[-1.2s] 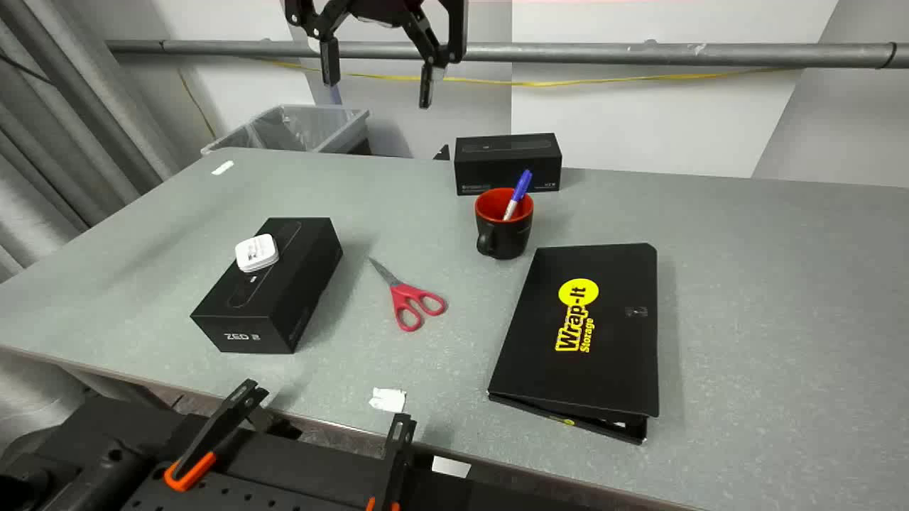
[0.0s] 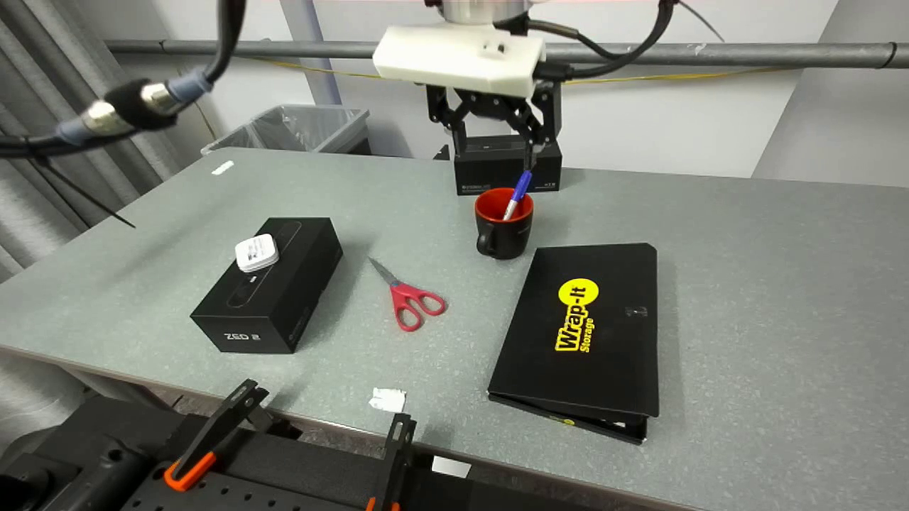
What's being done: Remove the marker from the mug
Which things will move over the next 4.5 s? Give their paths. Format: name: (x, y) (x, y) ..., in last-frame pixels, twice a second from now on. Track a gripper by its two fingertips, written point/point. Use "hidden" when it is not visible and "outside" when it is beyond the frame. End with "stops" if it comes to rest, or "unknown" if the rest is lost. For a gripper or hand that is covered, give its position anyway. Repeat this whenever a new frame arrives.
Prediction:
blue-capped marker: (511, 207) (511, 207) (511, 207) (511, 207) (513, 209) (514, 210) (517, 207) (492, 164) (419, 195) (414, 228)
gripper: (527, 165)/(464, 153) (524, 178)/(463, 163) (526, 185)/(472, 169) (544, 191)/(496, 173) (551, 193)/(515, 178) (538, 192)/(529, 188) (538, 183)/(531, 180) (513, 132)/(504, 129) (431, 169)/(423, 166) (435, 204)/(423, 200)

